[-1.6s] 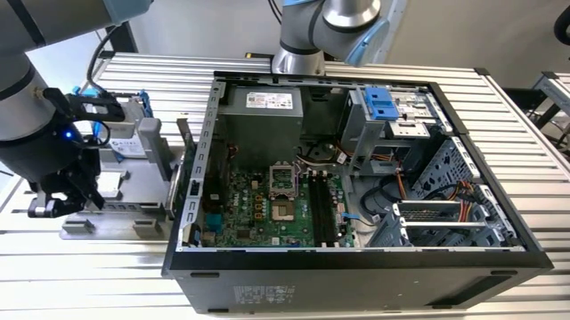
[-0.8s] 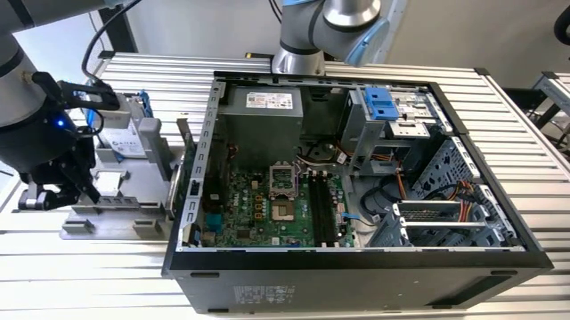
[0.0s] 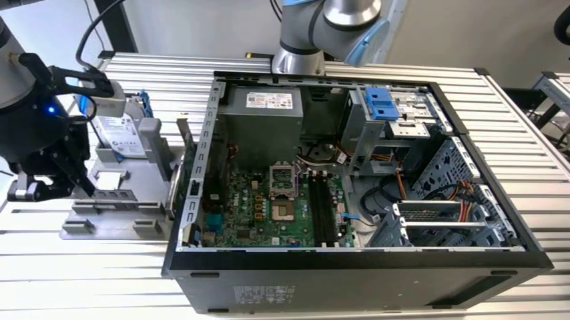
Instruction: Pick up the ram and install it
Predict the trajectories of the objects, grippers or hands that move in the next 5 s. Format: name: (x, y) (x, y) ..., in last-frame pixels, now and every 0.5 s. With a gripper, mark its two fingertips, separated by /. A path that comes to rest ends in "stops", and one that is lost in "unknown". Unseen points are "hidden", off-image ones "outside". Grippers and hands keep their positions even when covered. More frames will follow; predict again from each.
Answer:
RAM stick: (87, 195) (84, 190) (81, 186) (78, 181) (75, 177) (72, 173) (69, 169) (66, 165) (63, 161) (59, 157) (56, 152)
gripper: (85, 193)/(85, 193) (82, 189)/(82, 189) (78, 184)/(78, 184) (75, 180)/(75, 180) (72, 176)/(72, 176) (69, 172)/(69, 172) (67, 169)/(67, 169) (64, 165)/(64, 165) (61, 161)/(61, 161) (57, 155)/(57, 155) (52, 149)/(52, 149)

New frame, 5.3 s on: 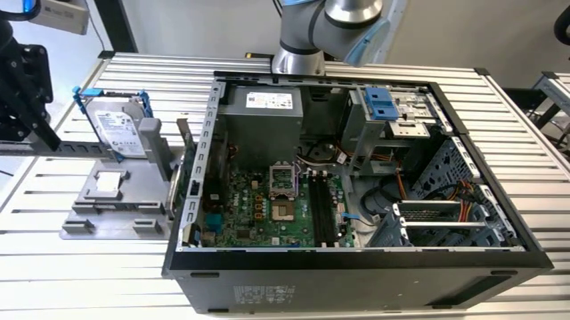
RAM stick: (53, 149) (58, 149) (67, 149) (84, 150) (101, 150) (118, 150) (132, 151) (145, 151) (156, 151) (167, 151) (169, 151)
gripper: (50, 146)/(50, 146) (51, 146)/(51, 146) (66, 146)/(66, 146) (84, 146)/(84, 146) (102, 147)/(102, 147) (120, 147)/(120, 147) (136, 147)/(136, 147) (150, 147)/(150, 147) (164, 148)/(164, 148) (172, 148)/(172, 148) (173, 148)/(173, 148)

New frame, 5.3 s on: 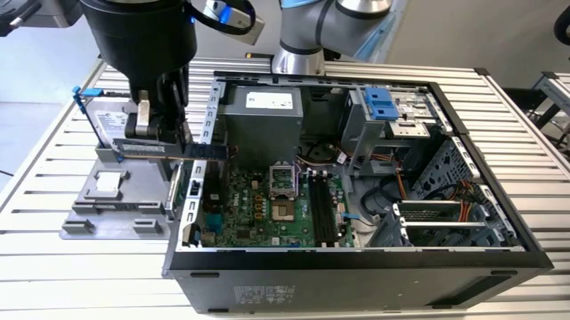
RAM stick: (171, 150) (185, 151) (201, 151) (219, 151) (235, 151) (253, 151) (269, 151) (283, 151) (301, 152) (319, 152) (334, 152)
gripper: (178, 148)/(178, 148) (190, 148)/(190, 148) (205, 148)/(205, 148) (222, 149)/(222, 149) (239, 149)/(239, 149) (256, 149)/(256, 149) (273, 149)/(273, 149) (290, 149)/(290, 149) (306, 150)/(306, 150) (321, 150)/(321, 150) (334, 150)/(334, 150)

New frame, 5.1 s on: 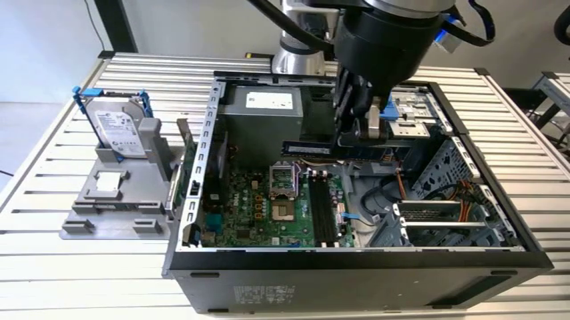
RAM stick: (337, 152) (348, 152) (353, 152) (355, 152) (356, 149) (360, 147) (364, 145) stops
gripper: (337, 150)/(337, 150) (349, 150)/(349, 150) (354, 150)/(354, 150) (356, 151)/(356, 151) (356, 148)/(356, 148) (361, 146)/(361, 146) (365, 144)/(365, 144) stops

